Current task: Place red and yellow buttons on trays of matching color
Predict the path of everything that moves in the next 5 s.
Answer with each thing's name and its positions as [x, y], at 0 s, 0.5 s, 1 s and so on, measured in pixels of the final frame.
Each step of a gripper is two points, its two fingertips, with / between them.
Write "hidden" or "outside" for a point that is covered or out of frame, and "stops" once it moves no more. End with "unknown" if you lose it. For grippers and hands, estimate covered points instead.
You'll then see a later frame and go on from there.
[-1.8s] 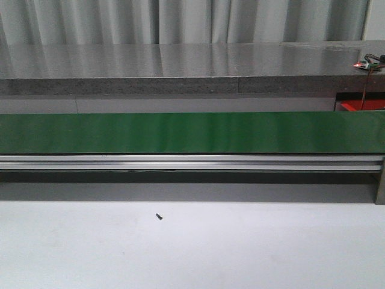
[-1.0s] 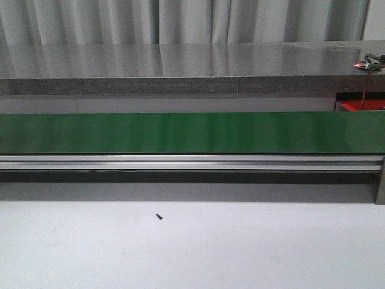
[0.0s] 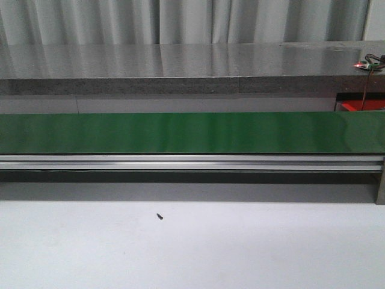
yellow push button: hidden hidden [10, 114] [23, 114] [43, 114] [67, 114] [92, 114] [114, 114] [135, 114] [159, 114] [183, 113]

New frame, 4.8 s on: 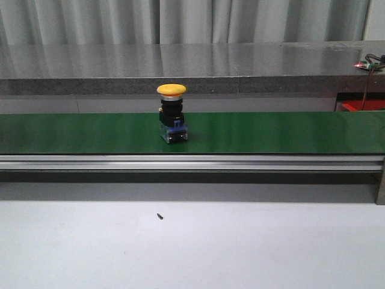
yellow push button: [173, 113] [198, 113] [222, 113] [246, 113] [268, 113] [290, 113] [312, 113] [330, 112] [345, 111] [381, 76] hidden
red push button: hidden hidden [14, 112] [30, 112] [50, 112] [71, 112] [92, 112] [109, 111] [125, 111] [141, 111] [160, 111]
robot's right gripper: outside outside outside outside outside outside outside [328, 70]/[373, 68] [335, 100]/[360, 98] [380, 61]/outside outside

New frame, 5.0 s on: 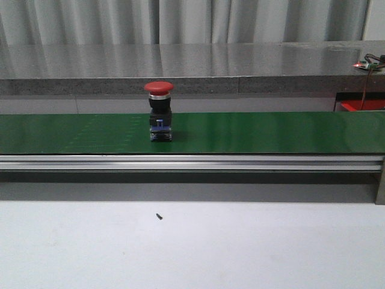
red push button: [160, 111] [179, 111] [199, 111] [219, 111] [236, 111] [254, 111] [273, 110] [292, 108] [322, 92] hidden hidden
robot's right gripper: outside outside outside outside [375, 57]/outside [290, 46]/[326, 49] [262, 77]/[296, 78] [280, 95]/[308, 94] [309, 76]/[333, 75] outside outside

